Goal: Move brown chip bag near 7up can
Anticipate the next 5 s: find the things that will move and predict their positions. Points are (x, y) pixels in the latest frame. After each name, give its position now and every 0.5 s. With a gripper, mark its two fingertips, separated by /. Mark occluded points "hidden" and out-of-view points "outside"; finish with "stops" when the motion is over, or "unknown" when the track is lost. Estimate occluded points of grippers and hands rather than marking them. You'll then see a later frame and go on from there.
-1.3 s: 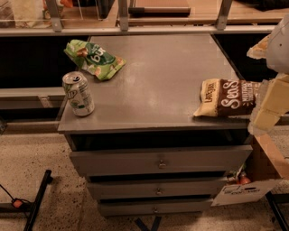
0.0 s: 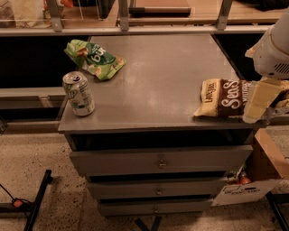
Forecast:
brown chip bag: (245, 99) (245, 99) (245, 99) (245, 98) (244, 97) (236, 89) (220, 81) (202, 76) (187, 74) (176, 74) (167, 75)
robot gripper with tan fingers: (248, 120)/(247, 54) (244, 120)/(242, 64) (238, 115)/(236, 80) (236, 111)/(236, 89) (234, 102)/(234, 88) (227, 92)/(227, 79) (212, 83)/(212, 71) (193, 77)/(193, 66) (178, 74)/(178, 64) (167, 73)/(167, 63) (158, 72)/(159, 62)

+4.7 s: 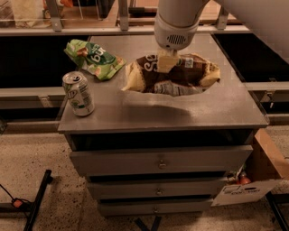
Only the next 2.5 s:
brown chip bag: (172, 74) (164, 75) (157, 76) (151, 77) (147, 79) (144, 81)
robot gripper with tan fingers: (163, 73)/(163, 63) (156, 72)/(157, 62) (149, 73)/(150, 63) (143, 74)/(144, 64) (138, 75)/(139, 65) (135, 76)/(136, 66)

